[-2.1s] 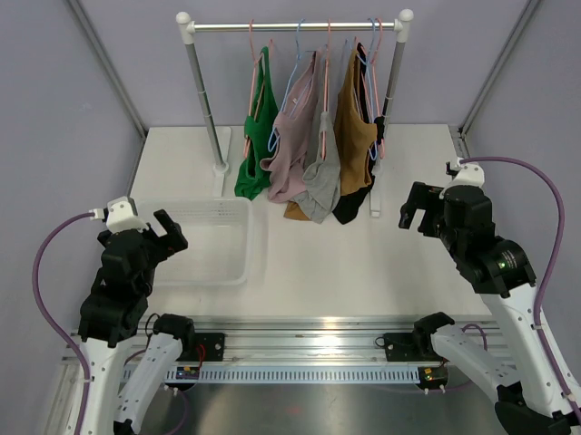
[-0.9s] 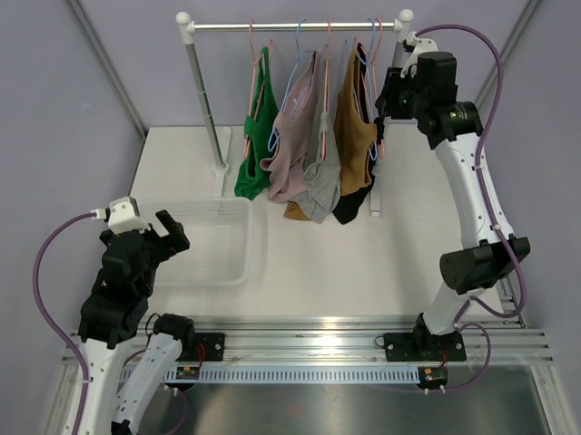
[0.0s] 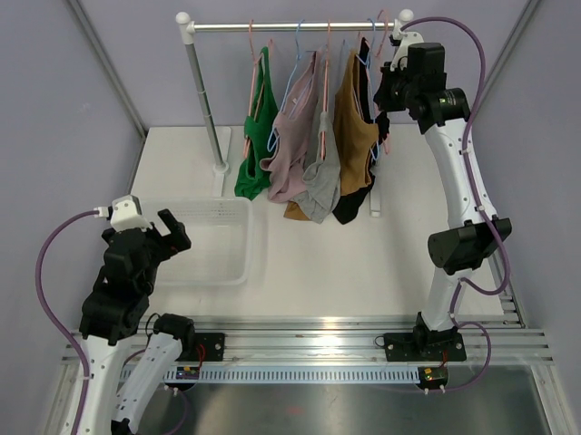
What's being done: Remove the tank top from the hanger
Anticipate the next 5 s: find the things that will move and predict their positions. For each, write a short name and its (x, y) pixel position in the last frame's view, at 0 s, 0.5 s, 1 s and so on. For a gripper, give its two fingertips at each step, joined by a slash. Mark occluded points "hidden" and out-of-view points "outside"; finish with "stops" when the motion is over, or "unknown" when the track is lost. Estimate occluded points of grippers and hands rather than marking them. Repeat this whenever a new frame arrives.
black tank top: (363, 159) (370, 150) (390, 167) (407, 197) (392, 224) (382, 236) (367, 231) (347, 231) (343, 258) (333, 271) (331, 272)
pink hanger: (378, 85) (397, 89) (436, 122) (465, 156) (428, 198) (406, 217) (393, 225) (370, 207) (360, 121) (410, 140) (400, 128)
robot's left gripper: (146, 236)/(181, 224) (159, 231)/(194, 222) (210, 216)/(241, 221) (293, 184)/(324, 207) (326, 144)/(361, 163) (347, 161)/(358, 167) (328, 163)/(328, 163) (247, 170)/(247, 170) (305, 265)/(305, 265) (250, 240)/(276, 253) (208, 241)/(239, 253)
robot's right gripper: (377, 99)/(377, 99) (394, 105)/(394, 105) (432, 145)/(432, 145) (463, 183)/(463, 183) (412, 230)/(412, 230) (405, 240)/(405, 240) (402, 242)/(402, 242) (393, 253)/(393, 253) (351, 173)/(351, 173) (422, 179)/(422, 179) (390, 147)/(390, 147)

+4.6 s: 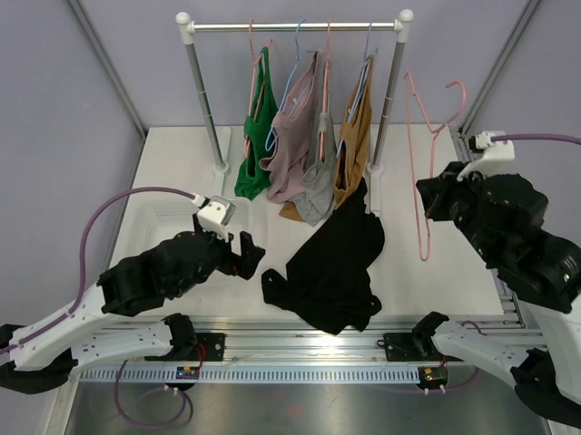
black tank top: (331, 272) (331, 272) (331, 272) (331, 272) (331, 272) (331, 272) (312, 252) (227, 216) (184, 226) (179, 240) (179, 240)
pink hanger: (428, 154) (389, 118) (380, 99) (373, 90) stops
robot's left gripper: (235, 237)/(264, 250) (205, 243)/(237, 255) (206, 245)/(238, 258) (245, 241)/(277, 254) (317, 248)/(346, 264) (340, 271)/(340, 271) (315, 231)/(315, 231) (204, 167)/(204, 167) (157, 205)/(171, 202) (163, 212)/(200, 206) (189, 229)/(222, 229)
robot's right gripper: (419, 181)/(419, 181) (386, 136)/(386, 136) (380, 96)/(380, 96) (368, 114)/(393, 115) (413, 148)/(453, 149) (404, 175)/(442, 172) (404, 175)/(442, 172) (401, 170)/(438, 167) (391, 156)/(427, 154) (348, 128)/(375, 131) (353, 116)/(371, 118)

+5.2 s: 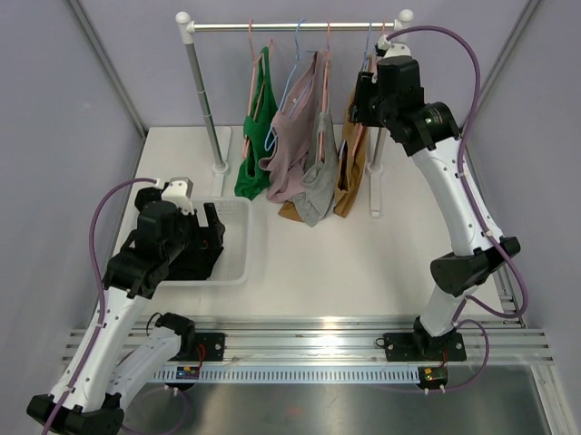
brown tank top: (350, 152) (350, 152) (347, 152) (348, 143) (358, 158) (392, 192) (389, 233) (371, 244) (350, 240) (328, 252) (341, 284)
blue hanger: (358, 91) (358, 91) (357, 91) (365, 80) (382, 98) (428, 139) (400, 188) (375, 200) (365, 206) (359, 175) (399, 95)
robot's left gripper: (190, 227)/(223, 227) (191, 226)/(224, 226) (193, 226)/(225, 227) (192, 226)/(224, 227) (211, 217)/(242, 219) (262, 182)/(292, 196) (307, 161)/(339, 184) (327, 171)/(337, 177) (283, 170)/(283, 170) (258, 201)/(258, 201) (302, 257)/(302, 257)
robot's right gripper: (351, 110)/(367, 111) (350, 105)/(359, 105) (358, 107)/(358, 107) (366, 98)/(366, 98) (382, 120)/(382, 120) (439, 168)/(439, 168) (403, 216)/(403, 216) (389, 220)/(389, 220) (383, 234)/(383, 234) (382, 225)/(382, 225) (391, 138)/(391, 138)

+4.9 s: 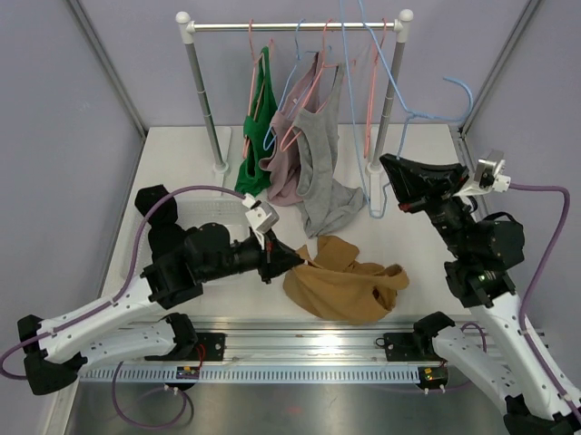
brown tank top: (343, 284) (333, 285) (331, 284) (330, 284) (330, 284) (330, 284) (330, 284) (330, 284) (323, 276) (269, 229) (178, 231)
pink hanger: (372, 89) (372, 89) (374, 89) (375, 88) (375, 87) (383, 87) (381, 87) (382, 87) (378, 87) (378, 87) (385, 87)
blue hanger: (386, 95) (437, 95) (397, 108) (373, 90) (368, 82) (379, 89) (375, 87) (378, 87) (375, 87) (375, 87) (381, 87)
robot's left gripper: (303, 257)/(303, 257) (276, 237)/(291, 245) (227, 236)/(257, 247) (218, 247)/(250, 260) (218, 248)/(251, 261) (234, 247)/(266, 260) (275, 248)/(305, 265) (310, 270)/(336, 289) (330, 290)/(330, 291) (275, 219)/(276, 220) (169, 202)/(172, 202)
robot's right gripper: (384, 154)/(384, 154) (428, 136)/(428, 136) (384, 148)/(384, 148) (366, 113)/(366, 113) (368, 100)/(368, 100) (377, 108)/(377, 108) (370, 104)/(399, 111) (413, 145)/(450, 146) (407, 174)/(442, 168) (408, 178)/(443, 172) (401, 171)/(434, 163)

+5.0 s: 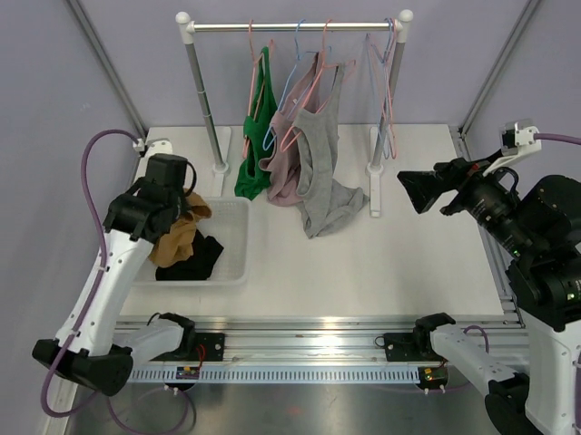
brown tank top: (177, 231) (173, 246) (172, 241) stops
grey tank top: (324, 170) (324, 170) (324, 170) (325, 171) (329, 173) (331, 169) (336, 164) (342, 198) (345, 226) (342, 229) (318, 227)
pink hanger: (316, 89) (316, 89) (316, 89) (318, 89) (333, 90) (345, 86) (359, 89) (358, 151) (356, 202) (356, 207) (356, 237)
robot's left gripper: (169, 202)/(172, 202) (167, 226)/(200, 219) (181, 223)/(213, 223) (188, 226)/(219, 229) (190, 227)/(221, 230) (191, 228)/(222, 231) (192, 227)/(223, 230) (219, 187)/(247, 195) (277, 176)/(307, 193) (298, 182)/(298, 182) (227, 177)/(227, 177)
robot's right gripper: (401, 171)/(434, 163) (355, 137)/(381, 136) (318, 100)/(345, 104) (310, 89)/(326, 91) (332, 91)/(333, 91) (343, 88)/(343, 88) (363, 74)/(363, 74) (363, 147)/(363, 147) (365, 206)/(365, 206) (364, 207)/(364, 207) (363, 242)/(363, 242)

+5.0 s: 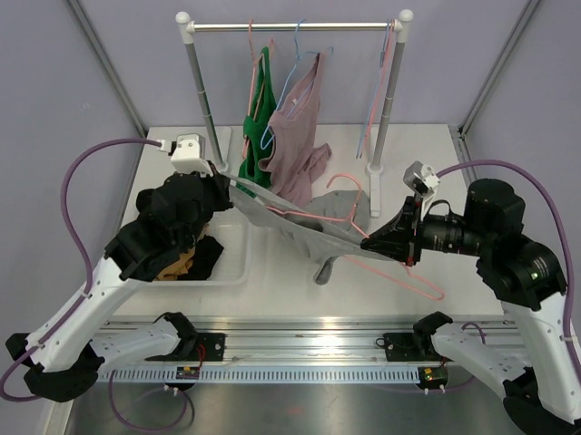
grey tank top: (318, 227) (338, 246) (325, 260) (320, 266) (320, 266) (320, 266) (320, 266) (320, 266) (320, 268) (314, 265) (273, 221)
pink hanger: (356, 237) (341, 182) (370, 116) (371, 122) (372, 85) stops
robot's left gripper: (227, 177)/(227, 177) (291, 241)/(291, 241) (280, 255)/(292, 266) (222, 238)/(253, 254) (217, 246)/(248, 262) (217, 246)/(248, 262) (230, 244)/(261, 257) (292, 251)/(321, 264) (316, 258)/(338, 267) (319, 248)/(319, 248) (256, 175)/(256, 175)
robot's right gripper: (363, 242)/(363, 242) (364, 210)/(364, 210) (386, 128)/(386, 128) (369, 129)/(369, 129) (368, 82)/(368, 82) (375, 91)/(375, 91) (369, 92)/(390, 96) (400, 133)/(437, 133) (396, 183)/(427, 173) (400, 192)/(432, 179) (399, 191)/(430, 178)

